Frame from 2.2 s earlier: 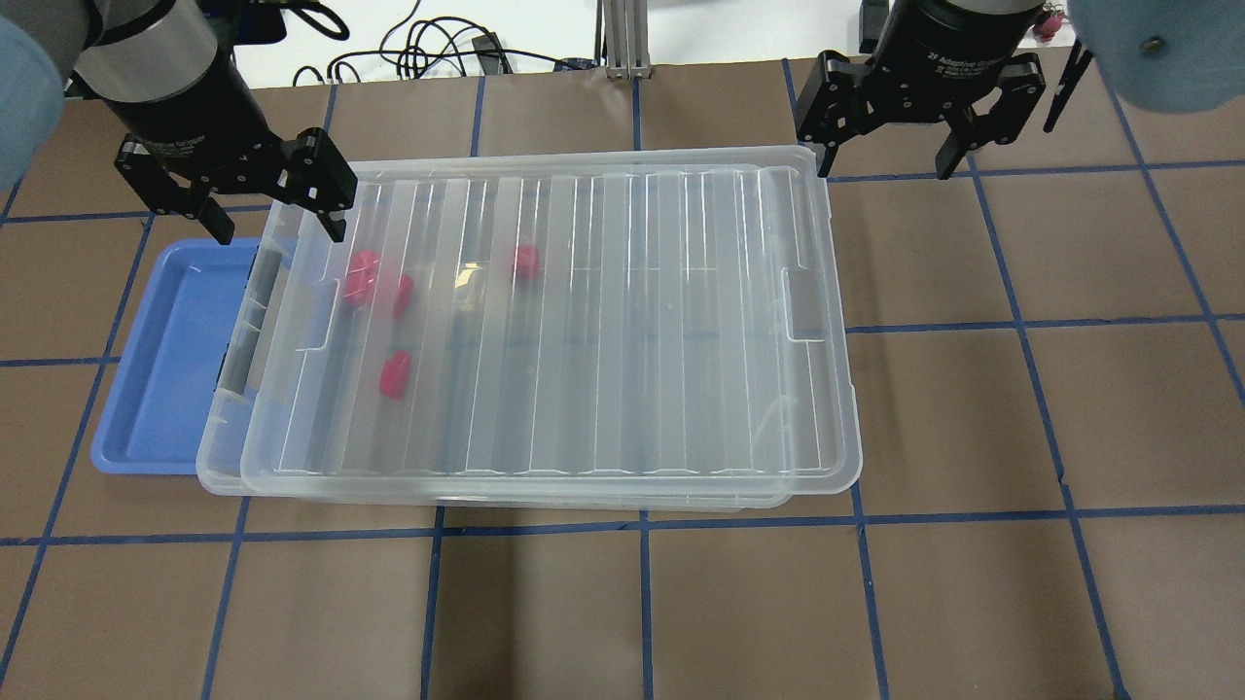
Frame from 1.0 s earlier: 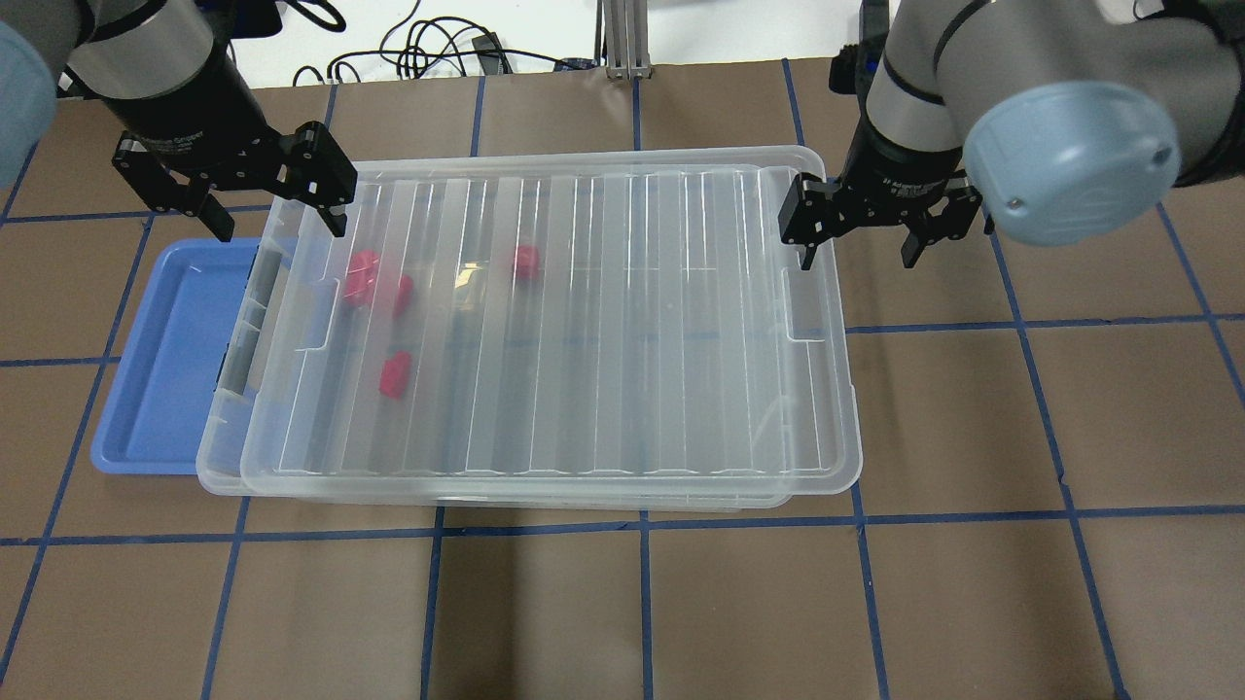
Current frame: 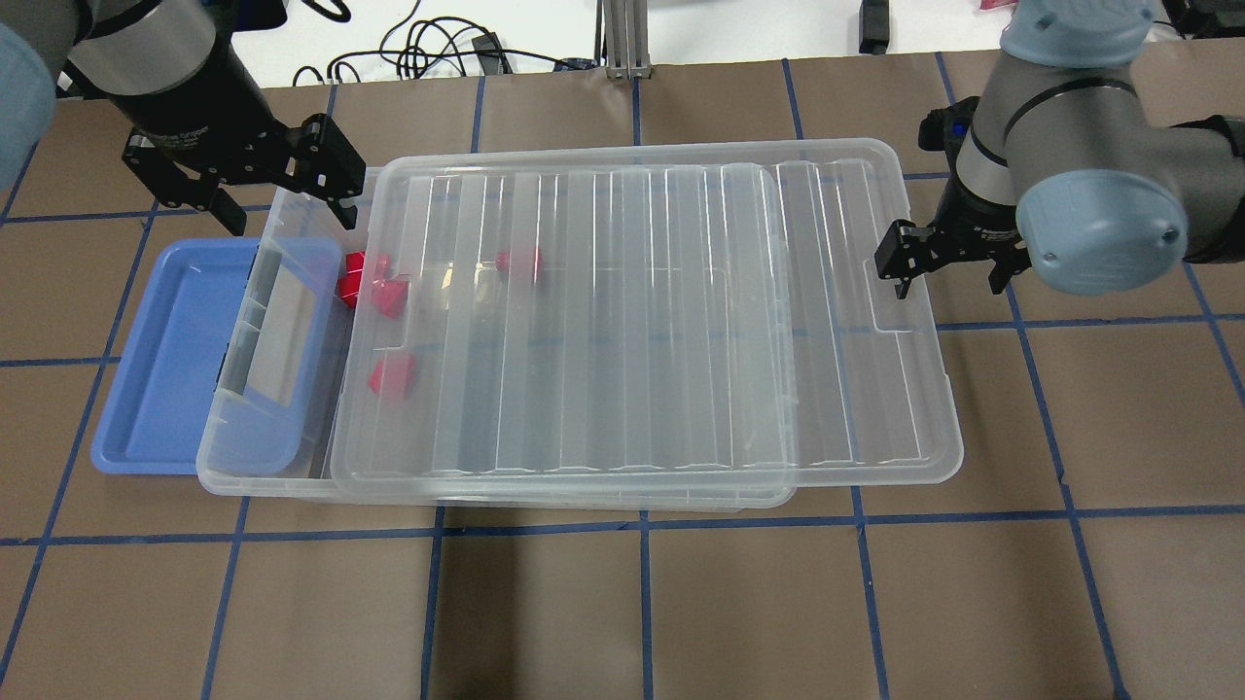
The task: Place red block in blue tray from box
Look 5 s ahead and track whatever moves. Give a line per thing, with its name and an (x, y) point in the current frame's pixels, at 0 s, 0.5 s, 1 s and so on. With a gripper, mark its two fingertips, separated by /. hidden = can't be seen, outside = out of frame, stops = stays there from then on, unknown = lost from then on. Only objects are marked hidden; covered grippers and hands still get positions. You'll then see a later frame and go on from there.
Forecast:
clear plastic box lid: (642, 313) (669, 312) (697, 310) (725, 309) stops
robot's left gripper: (247, 229)/(348, 223) (252, 221)/(351, 215) (246, 223)/(342, 227) (242, 246)/(321, 266) (289, 291)/(357, 313) (307, 309)/(369, 334) (320, 325)/(374, 348) (336, 343)/(387, 367) (346, 356)/(395, 380) (359, 367)/(407, 390) (366, 378)/(411, 400)
robot's right gripper: (902, 289)/(989, 286) (946, 290)/(1035, 283) (974, 288)/(1066, 278) (990, 287)/(1083, 273) (999, 286)/(1091, 268) (987, 239)/(1084, 223) (953, 180)/(1065, 174) (909, 169)/(1020, 173) stops

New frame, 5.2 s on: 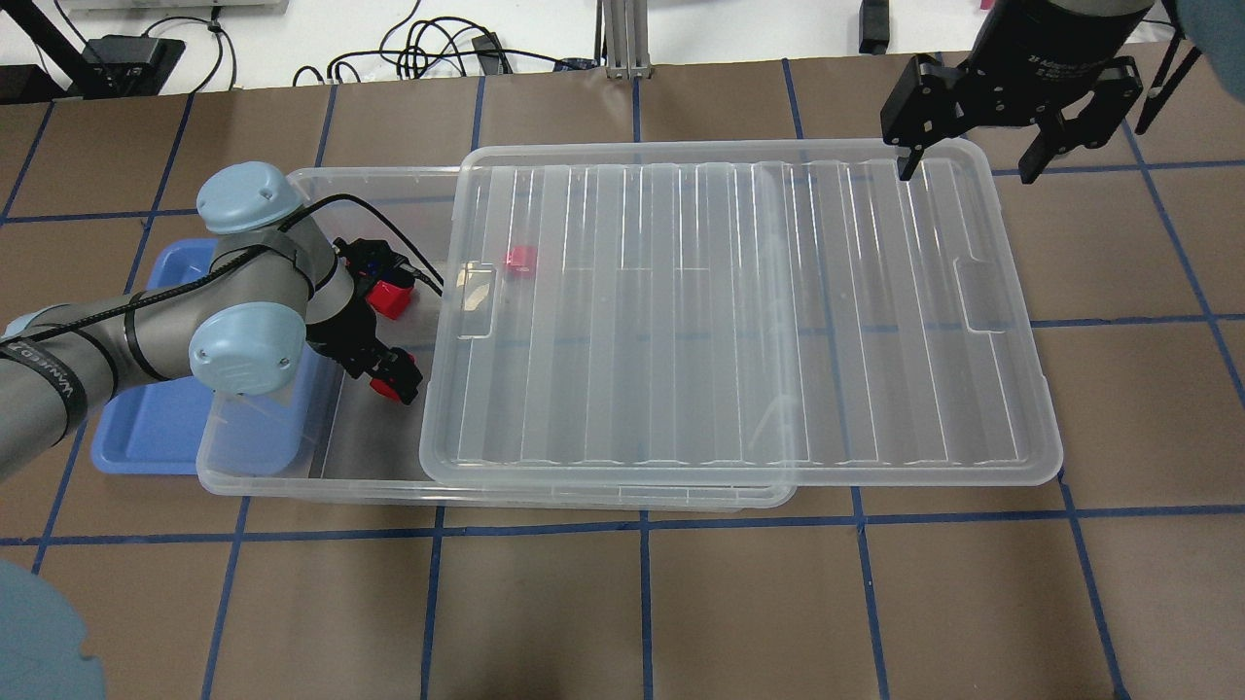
clear plastic box lid: (731, 309) (731, 309) (731, 309) (731, 309) (731, 309) (731, 309) (731, 309) (731, 309) (731, 309) (723, 309) (681, 309)
red block: (393, 377) (400, 367) (387, 347) (286, 298) (164, 241) (83, 242) (109, 259) (166, 290) (191, 307) (205, 325) (213, 333)
robot's left gripper: (372, 382)/(411, 401) (392, 382)/(411, 391) (381, 357)/(401, 365) (335, 295)/(359, 301) (177, 232)/(207, 235) (79, 258)/(110, 255) (120, 284)/(147, 281) (160, 304)/(184, 302) (189, 323)/(211, 322) (201, 341)/(223, 339) (205, 345)/(227, 344)
robot's right gripper: (907, 170)/(1018, 174) (907, 171)/(1018, 175) (907, 172)/(1017, 176) (910, 171)/(1021, 175) (1007, 179)/(1123, 177) (1137, 196)/outside (1185, 242)/outside (1116, 300)/(1212, 296) (1078, 302)/(1169, 299) (1022, 295)/(1111, 294) (968, 289)/(1055, 288)

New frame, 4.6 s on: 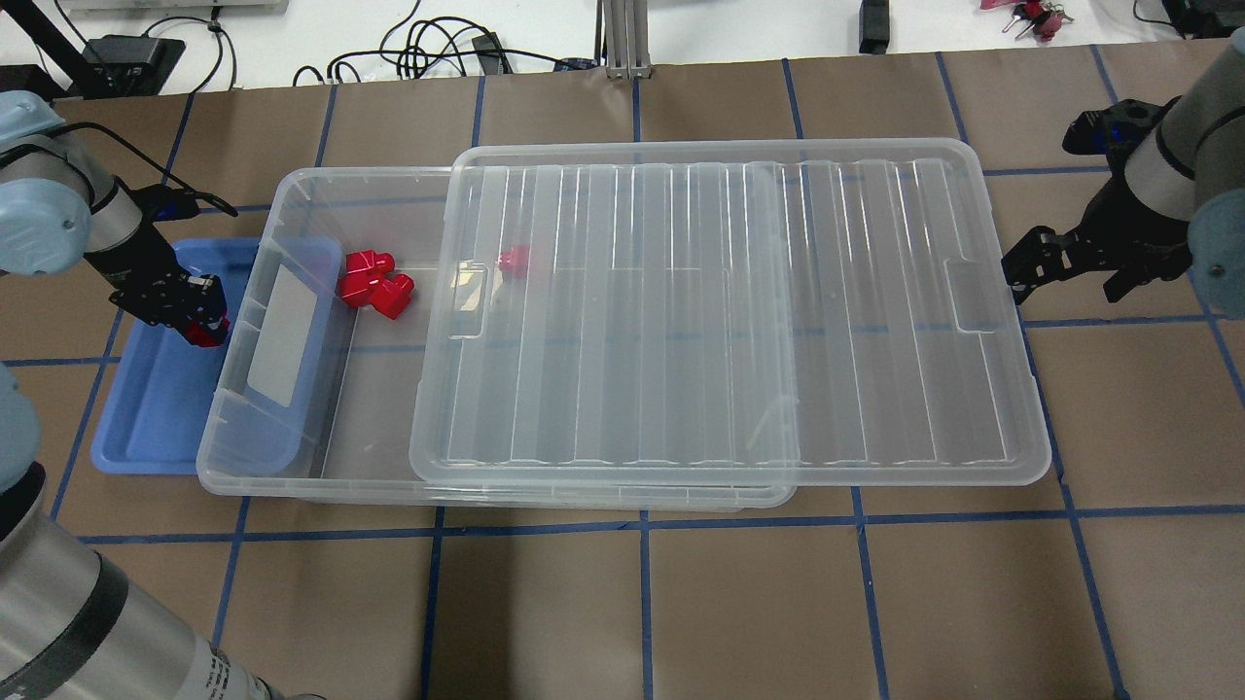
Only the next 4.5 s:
clear plastic box lid: (722, 309) (676, 309) (637, 307) (572, 302) (561, 299) stops
robot's left gripper: (202, 342)/(224, 340) (204, 346)/(228, 344) (176, 331)/(227, 328) (116, 286)/(183, 284) (56, 225)/(138, 220) (83, 172)/(179, 168) (204, 167)/(308, 162) (254, 203)/(359, 199) (242, 222)/(347, 216) (226, 241)/(330, 235)
robot's right gripper: (1017, 295)/(1106, 294) (962, 288)/(1049, 287) (906, 277)/(991, 277) (854, 259)/(937, 260) (839, 245)/(921, 248) (847, 212)/(933, 213) (885, 148)/(991, 149) (899, 144)/(1011, 144) stops

